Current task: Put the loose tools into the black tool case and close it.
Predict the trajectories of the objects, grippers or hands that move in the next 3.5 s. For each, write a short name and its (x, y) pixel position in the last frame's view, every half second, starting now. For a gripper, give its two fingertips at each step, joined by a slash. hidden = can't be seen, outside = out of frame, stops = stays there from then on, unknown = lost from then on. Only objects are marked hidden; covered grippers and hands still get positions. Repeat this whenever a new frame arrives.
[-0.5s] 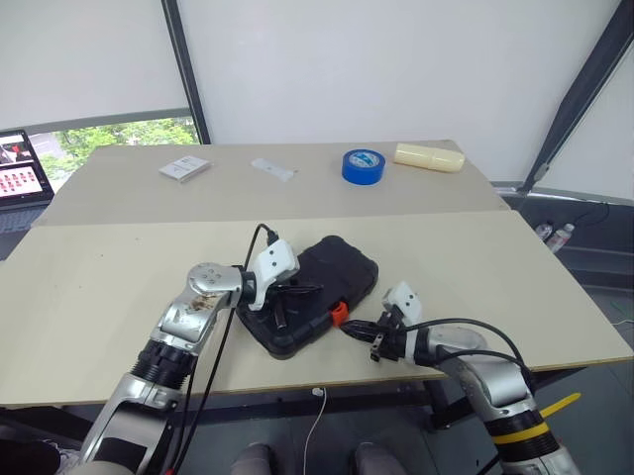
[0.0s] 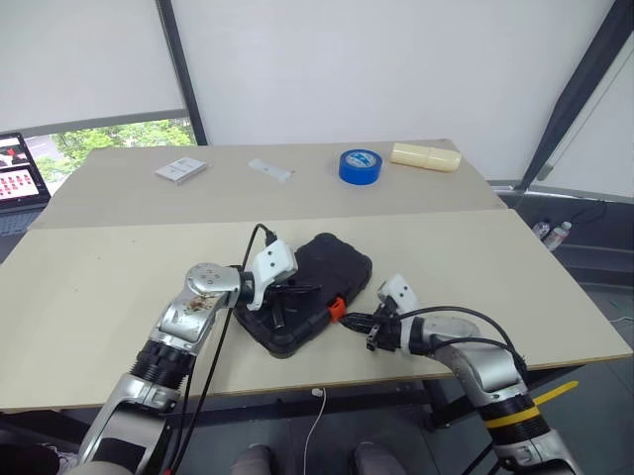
left gripper: (321, 286)/(319, 289) (321, 288)/(319, 291) (320, 290)/(318, 293) (319, 291)/(317, 294) (321, 291)/(319, 294) (322, 291)/(320, 294) (319, 292)/(317, 295) (307, 296)/(300, 302)
right gripper: (340, 317)/(339, 321) (339, 317)/(338, 321) (339, 317)/(338, 321) (337, 317)/(336, 321) (331, 316)/(330, 320) (335, 319)/(334, 324) (347, 318)/(345, 324) (367, 318)/(362, 331)

